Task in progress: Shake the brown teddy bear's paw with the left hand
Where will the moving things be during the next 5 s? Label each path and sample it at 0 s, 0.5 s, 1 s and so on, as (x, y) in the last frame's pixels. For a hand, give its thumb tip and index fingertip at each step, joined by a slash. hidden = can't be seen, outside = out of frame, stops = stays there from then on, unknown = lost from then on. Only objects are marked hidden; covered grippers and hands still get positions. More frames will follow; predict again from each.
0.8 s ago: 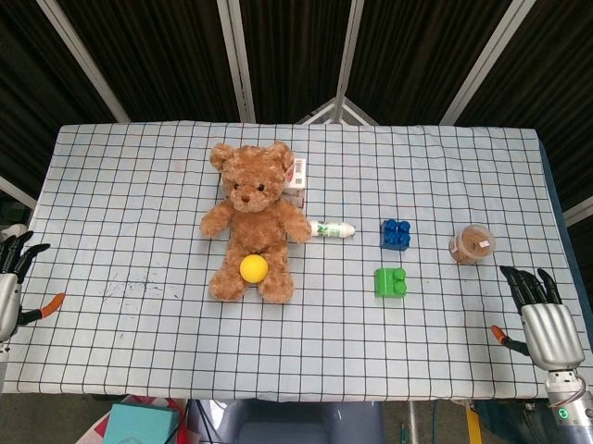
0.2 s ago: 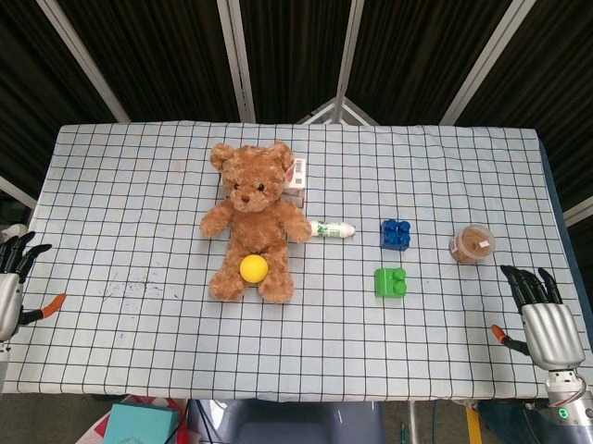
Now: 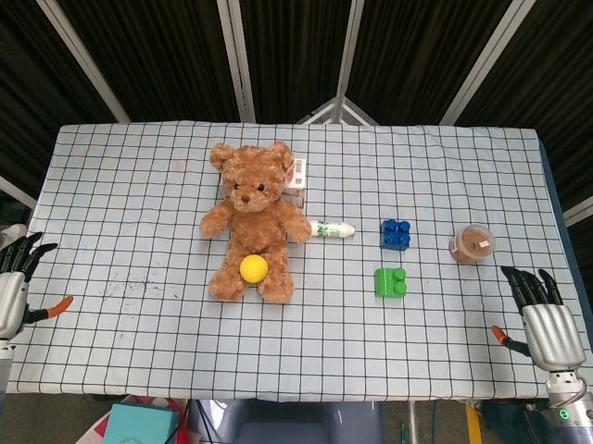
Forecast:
left robot hand: (72, 298)/(57, 245) (135, 287)/(122, 235) (190, 251)/(180, 212) (213, 235)/(206, 209) (219, 232)/(210, 209) (216, 226)/(208, 209) (215, 223)/(207, 209) (219, 223)/(211, 209) (220, 225)/(211, 211) stops
right robot hand: (493, 327)/(502, 267) (496, 327)/(505, 266) (503, 324)/(514, 265) stops

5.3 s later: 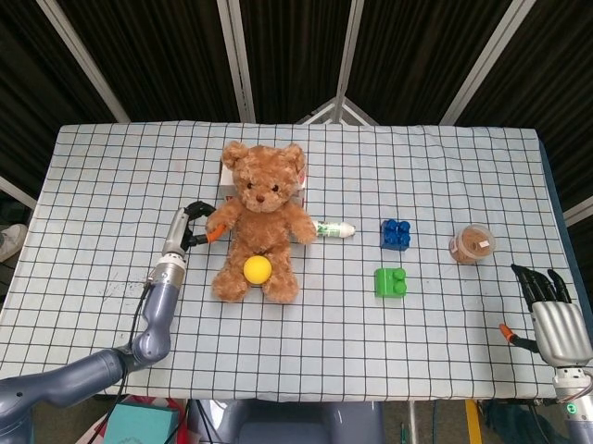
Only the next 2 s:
left robot hand: (223, 227)/(215, 212) (218, 231)/(210, 216) (217, 232)/(208, 217) (227, 246)/(210, 202) (120, 278)/(99, 219)

